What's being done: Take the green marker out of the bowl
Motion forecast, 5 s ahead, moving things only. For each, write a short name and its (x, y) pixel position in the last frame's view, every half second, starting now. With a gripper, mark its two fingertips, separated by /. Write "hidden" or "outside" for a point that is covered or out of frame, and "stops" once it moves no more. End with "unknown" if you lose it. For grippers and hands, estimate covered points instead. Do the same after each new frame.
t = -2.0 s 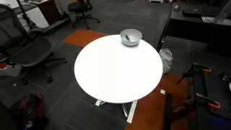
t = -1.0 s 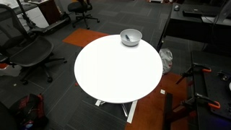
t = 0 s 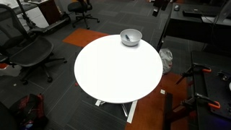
green marker: (129, 39) (129, 39) (129, 39) (129, 39) (129, 39) (129, 39) (129, 39) (129, 39) (129, 39) (131, 36) (133, 30)
gripper: (162, 10)/(155, 15) (157, 13)/(147, 18) (146, 22)/(137, 26) (140, 28)/(131, 32) (138, 31)/(129, 34) (137, 33)/(127, 36) (137, 35)/(127, 38) (135, 37)/(127, 40) (131, 40)/(129, 40) (131, 37)/(130, 38) (134, 29)/(132, 29)

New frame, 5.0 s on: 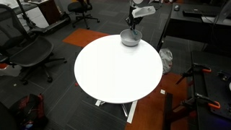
green marker: (133, 30) (135, 20) (136, 19) (147, 28) (156, 37) (154, 47) (152, 56) (147, 60) (144, 62) (148, 62) (145, 63)
gripper: (134, 29)/(132, 29) (136, 19)/(134, 19) (137, 18)/(135, 19) (149, 27)/(147, 28) (157, 37)/(155, 38) (161, 47)/(158, 48) (154, 55)/(151, 56) (148, 59)/(145, 60) (145, 60)/(142, 61) (149, 54)/(139, 57) (151, 45)/(138, 48)

